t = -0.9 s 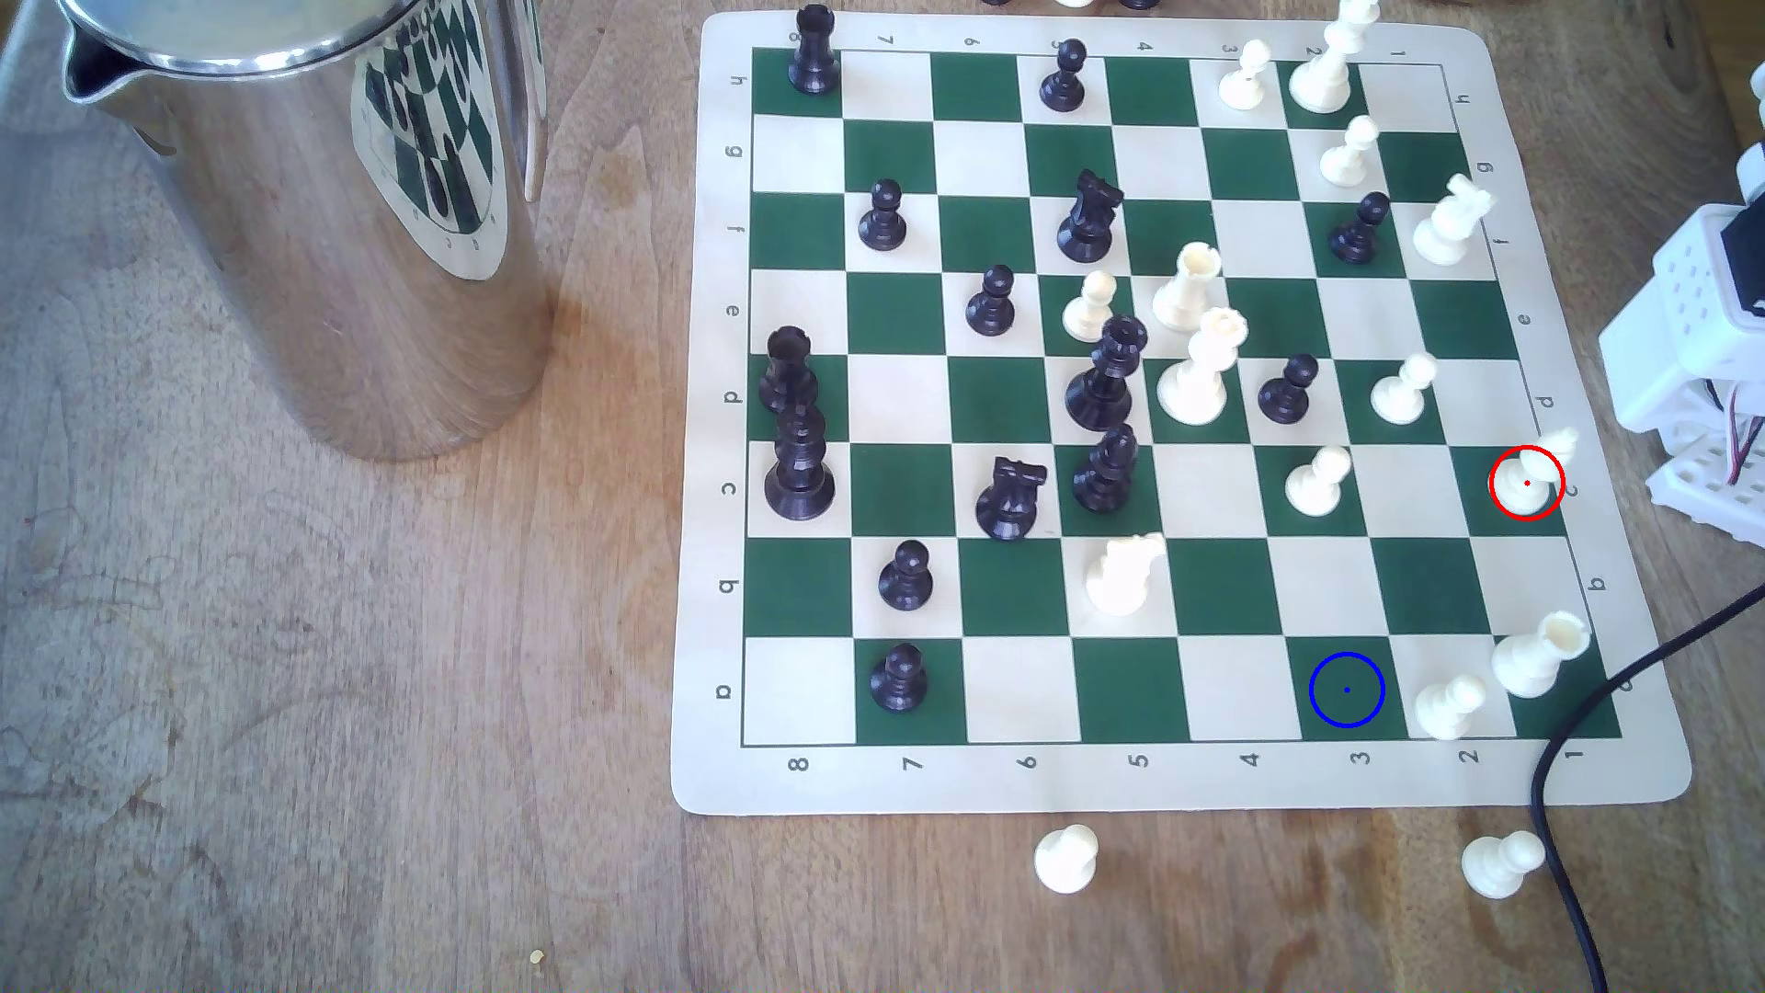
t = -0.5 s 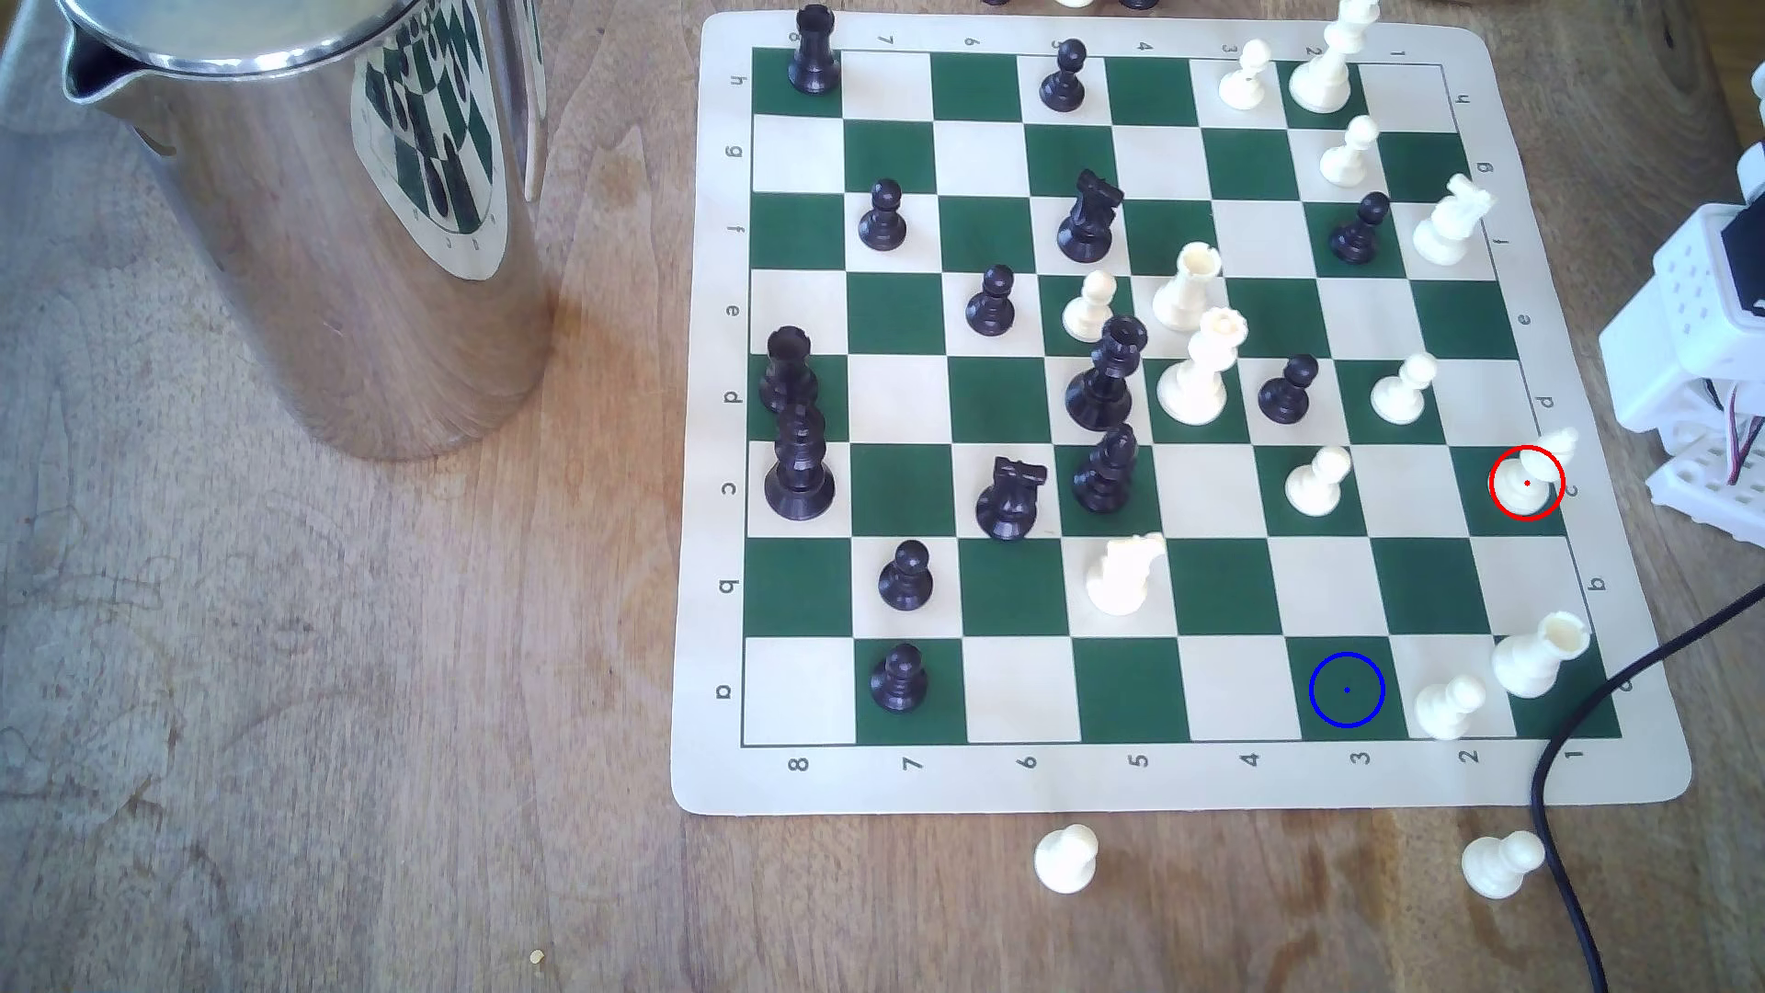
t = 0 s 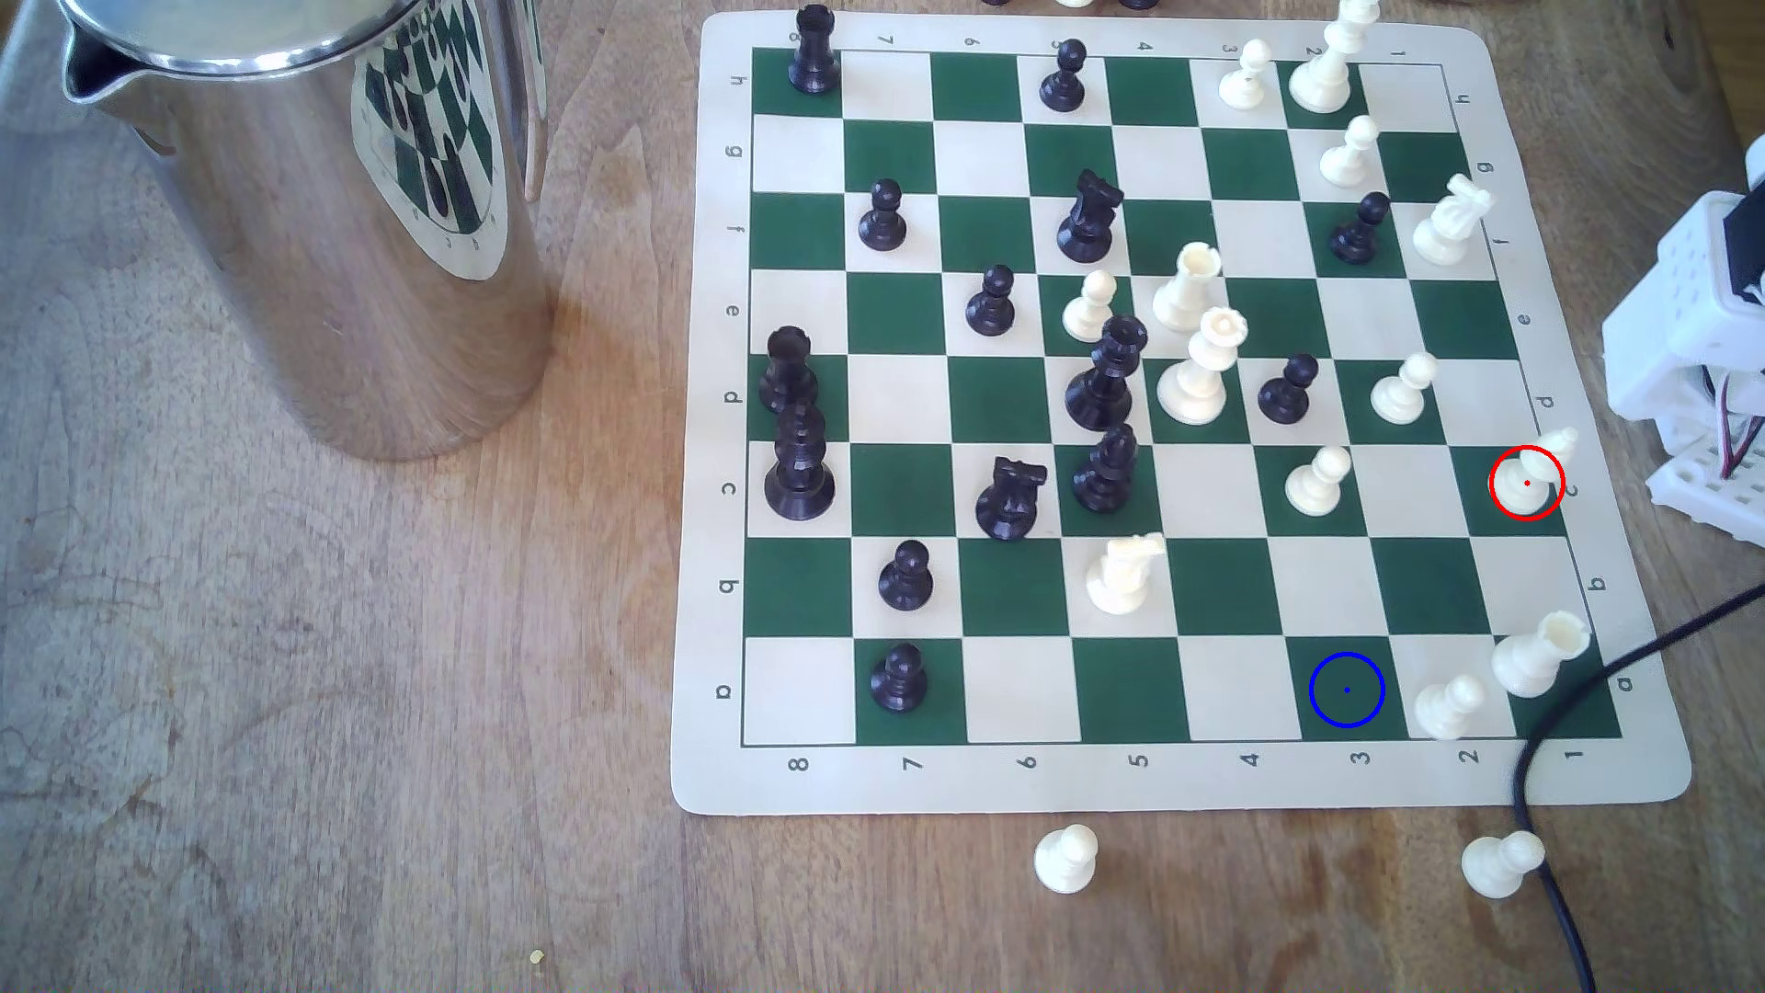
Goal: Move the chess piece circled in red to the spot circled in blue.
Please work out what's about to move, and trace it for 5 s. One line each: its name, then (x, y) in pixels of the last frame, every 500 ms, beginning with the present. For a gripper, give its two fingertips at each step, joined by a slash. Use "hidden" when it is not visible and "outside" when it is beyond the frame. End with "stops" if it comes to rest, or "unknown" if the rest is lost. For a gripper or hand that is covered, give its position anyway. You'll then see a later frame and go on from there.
white bishop: (1533, 474) (1533, 474) (1533, 474) (1533, 474) (1533, 474) (1533, 474) (1533, 474) (1533, 472) (1537, 460) (1563, 439) (1542, 436)
gripper: outside outside (1597, 268)/(1593, 249) (1615, 386)/(1600, 337) (1616, 437)/(1589, 371) (1591, 445)/(1565, 381) (1556, 444)/(1535, 386) (1541, 457)/(1527, 416) (1539, 461)/(1531, 438) (1586, 441)/(1577, 418) (1578, 422)/(1567, 397)

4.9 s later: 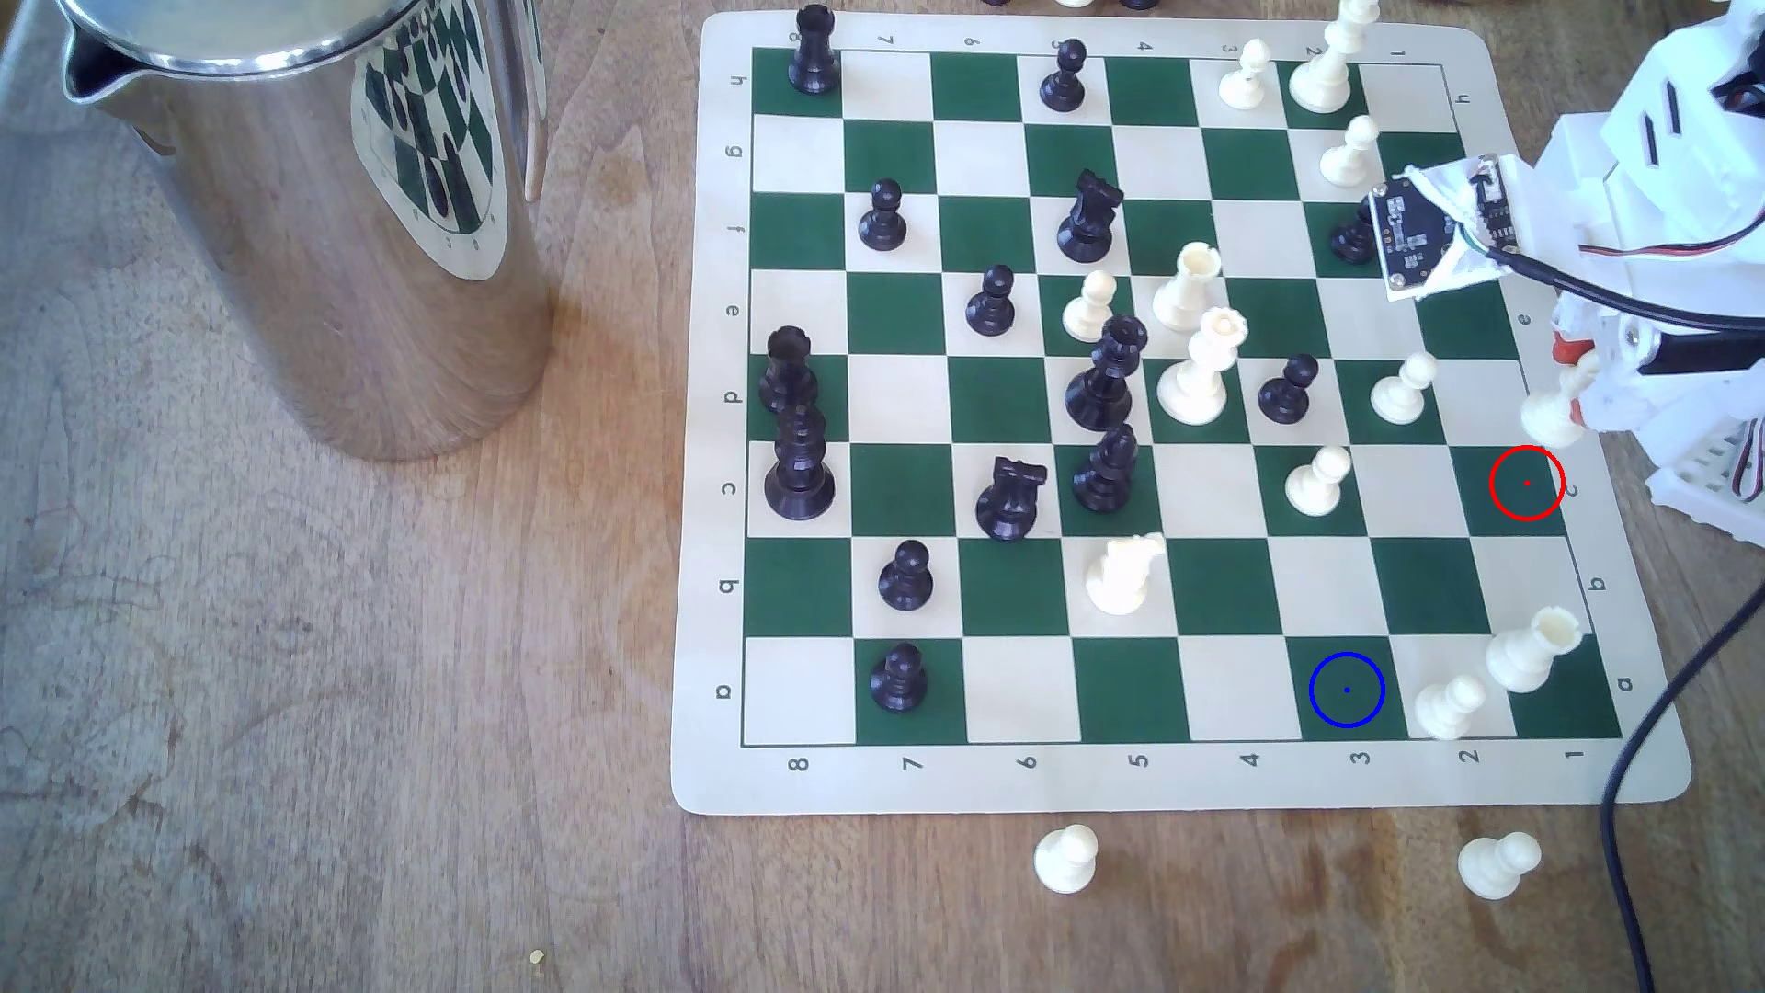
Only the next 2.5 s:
white bishop: (1561, 408) (1464, 546) (1384, 643) (1355, 675) stops
gripper: (1586, 405)/(1575, 380) (1507, 531)/(1493, 505) (1407, 638)/(1395, 613) (1374, 665)/(1362, 640) (1372, 669)/(1360, 645) (1382, 661)/(1351, 602)

